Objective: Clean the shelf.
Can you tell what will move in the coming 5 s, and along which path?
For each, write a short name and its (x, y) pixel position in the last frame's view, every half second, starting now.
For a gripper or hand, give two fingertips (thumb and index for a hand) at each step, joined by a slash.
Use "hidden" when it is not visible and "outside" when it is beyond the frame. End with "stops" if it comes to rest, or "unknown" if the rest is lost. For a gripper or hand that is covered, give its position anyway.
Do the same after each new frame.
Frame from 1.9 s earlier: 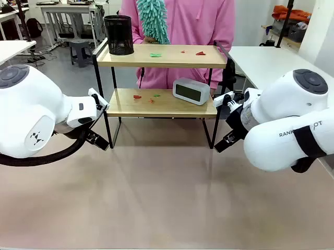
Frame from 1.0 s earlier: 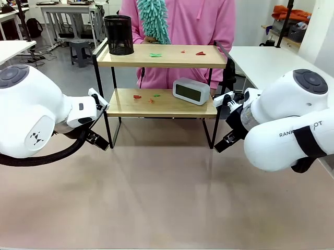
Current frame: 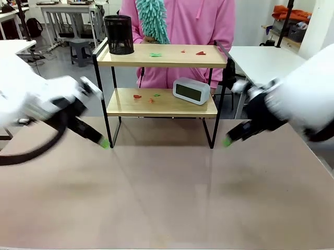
teal microfiber duster: (152, 16) (149, 15) (139, 15) (83, 27) (66, 51) (62, 62) (62, 61) (61, 59) stops
hand on the left: (153, 35)/(156, 40) (150, 34)/(153, 40) (141, 35)/(148, 42) (107, 33)/(111, 41) (94, 39)/(98, 47) (90, 43)/(96, 50) stops
robot's left gripper: (106, 148)/(93, 139) outside outside outside outside outside outside/(3, 69) outside/(5, 67) (21, 43)/(28, 72) (38, 49)/(45, 79) (41, 52)/(48, 81)
robot's right gripper: (242, 141)/(225, 145) outside outside stops

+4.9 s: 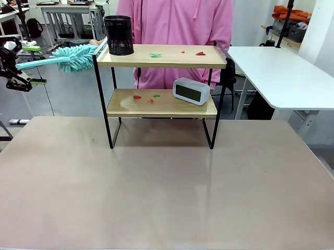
teal microfiber duster: (61, 58) (61, 58) (60, 58) (58, 58) (46, 52) (31, 68) (19, 120) (19, 123) (17, 119) (17, 119) (12, 71)
black mesh pen holder: (119, 35) (119, 35) (119, 35) (119, 35) (119, 35) (119, 35) (119, 35) (119, 35) (119, 35) (139, 30) (158, 22)
hand on the left: (90, 42)/(95, 49) (90, 42)/(95, 49) (89, 41)/(95, 48) (88, 41)/(95, 47) (109, 73)/(109, 80) (118, 95)/(115, 102) (113, 101)/(111, 108) (122, 77)/(116, 80) (132, 47)/(109, 42) (153, 29)/(125, 21) (167, 18)/(150, 13)
robot's left gripper: (41, 52)/(47, 82) (44, 53)/(49, 78) (49, 52)/(52, 69) (52, 60)/(53, 64) (50, 60)/(51, 64) outside outside outside outside outside outside

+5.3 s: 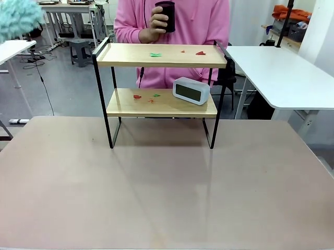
teal microfiber duster: (6, 23) (44, 9) (20, 9) (69, 5) (87, 12) (103, 26) (118, 41) (135, 44) (150, 44) (154, 50) (141, 67)
black mesh pen holder: (165, 17) (168, 20) (169, 21) (180, 18) (186, 17) (187, 18) (188, 20) stops
large green paper scrap: (156, 55) (156, 55) (156, 55) (156, 55) (156, 55) (156, 55) (156, 55) (167, 56) (177, 56) (189, 81) (191, 142)
triangular red paper scrap: (200, 53) (200, 53) (200, 53) (200, 53) (200, 53) (200, 53) (200, 53) (200, 53) (200, 53) (204, 79) (204, 143)
tiny red paper scrap: (183, 52) (183, 52) (183, 52) (183, 52) (183, 52) (183, 52) (183, 52) (183, 52) (193, 52) hidden (225, 97)
hand on the left: (170, 11)/(162, 9) (173, 15)/(167, 12) (174, 16)/(168, 14) (185, 14)/(181, 11) (190, 13)/(187, 10) (190, 14)/(187, 12) (191, 16)/(188, 14) stops
hand on the right: outside outside (208, 102)/(210, 108) (212, 105)/(215, 113) (214, 108)/(217, 115) stops
robot's left gripper: outside outside outside (26, 7)/(24, 11) (71, 15)/(67, 18) (96, 43)/(93, 44) (109, 54)/(105, 55) (124, 57)/(120, 58) (138, 56)/(134, 57) (145, 56)/(142, 57) (106, 75)/(106, 75)

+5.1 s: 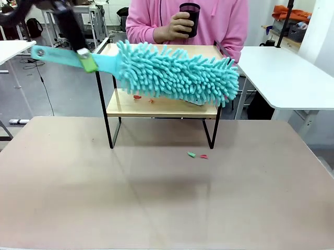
teal microfiber duster: (138, 70) (117, 45) (97, 20) (54, 50) (9, 116) (10, 116) (11, 116) (11, 117) (11, 115) (9, 109) (12, 104)
black mesh pen holder: (189, 20) (189, 20) (188, 19) (185, 17) (182, 15) (160, 22) (138, 29) (121, 35) stops
white digital clock: (191, 91) (191, 91) (191, 91) (191, 91) (191, 91) (191, 91) (191, 91) (191, 91) (188, 83) (172, 42) (161, 9)
tiny red paper scrap: (225, 97) hidden hidden hidden (108, 145) hidden hidden hidden hidden hidden hidden
hand on the left: (192, 17)/(189, 15) outside outside (189, 13)/(185, 11) (185, 9)/(181, 6) (168, 23)/(164, 22) (151, 37)/(147, 38) (148, 54)/(144, 59) (185, 70)/(184, 82) (167, 36)/(173, 41) (154, 9)/(164, 8)
robot's left gripper: (95, 72)/(95, 72) (76, 52)/(77, 53) (53, 29)/(55, 32) outside outside outside outside outside outside outside outside

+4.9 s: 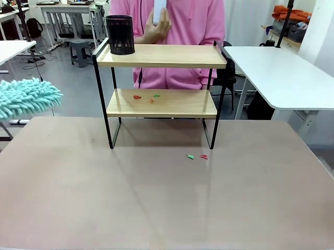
teal microfiber duster: (8, 103) (30, 108) (51, 112) (73, 117) (81, 112) (90, 108) (97, 99) (104, 94) (110, 95) (118, 102) (129, 101)
white digital clock: (160, 9) (164, 9) (169, 10) (174, 10) (181, 10) (189, 9) (192, 10) (194, 11) (195, 11) stops
red paper scrap: (137, 97) hidden hidden hidden hidden hidden hidden (137, 97) (137, 97) (139, 97) (149, 97)
hand on the left: (153, 9)/(163, 8) (157, 9)/(168, 9) (162, 9)/(173, 10) (166, 9)/(178, 10) (174, 9)/(186, 10) (182, 8)/(194, 9) (185, 9)/(197, 10) (186, 9)/(199, 12) (187, 10)/(200, 13) (188, 11)/(200, 14) (188, 12)/(201, 16)
hand on the right: outside outside outside (211, 105)/(214, 112) (213, 107)/(217, 115) (216, 110)/(219, 117) stops
robot's left gripper: outside outside outside (51, 137)/(48, 139) (52, 137)/(49, 139) (70, 125)/(67, 127) (91, 120)/(88, 122) (99, 108)/(96, 110) (106, 112)/(103, 114) (113, 123)/(110, 124) (123, 120)/(120, 122)

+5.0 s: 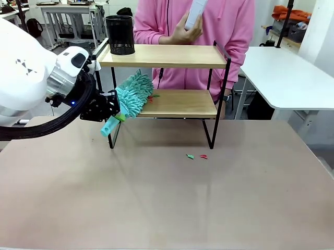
teal microfiber duster: (129, 101) (141, 104) (153, 107) (149, 120) (141, 136) (114, 121) (70, 107) (28, 95) (3, 88) (3, 90) (4, 92)
white digital clock: (196, 13) (195, 13) (193, 12) (192, 12) (190, 12) (189, 12) (188, 11) (187, 11) (185, 21) (181, 45) (178, 69)
red paper scrap: (149, 97) hidden hidden hidden (188, 158) stops
small orange-red paper scrap: (151, 101) (165, 104) (178, 107) (185, 126) (189, 149) stops
small green paper scrap: (157, 95) hidden hidden hidden (208, 156) stops
hand on the left: (188, 12)/(201, 16) (187, 12)/(199, 15) (186, 11)/(198, 15) (184, 12)/(196, 16) (182, 12)/(195, 16) (181, 12)/(193, 16) (180, 11)/(192, 15) (179, 11)/(191, 14) (177, 19)/(188, 22) (175, 38)/(182, 43) (172, 58)/(176, 64)
robot's left gripper: (123, 120)/(120, 122) (133, 119)/(130, 120) (143, 123)/(140, 124) (142, 130)/(139, 131) (113, 148)/(112, 148) (100, 139)/(99, 139) (18, 140)/(20, 140) outside outside outside outside

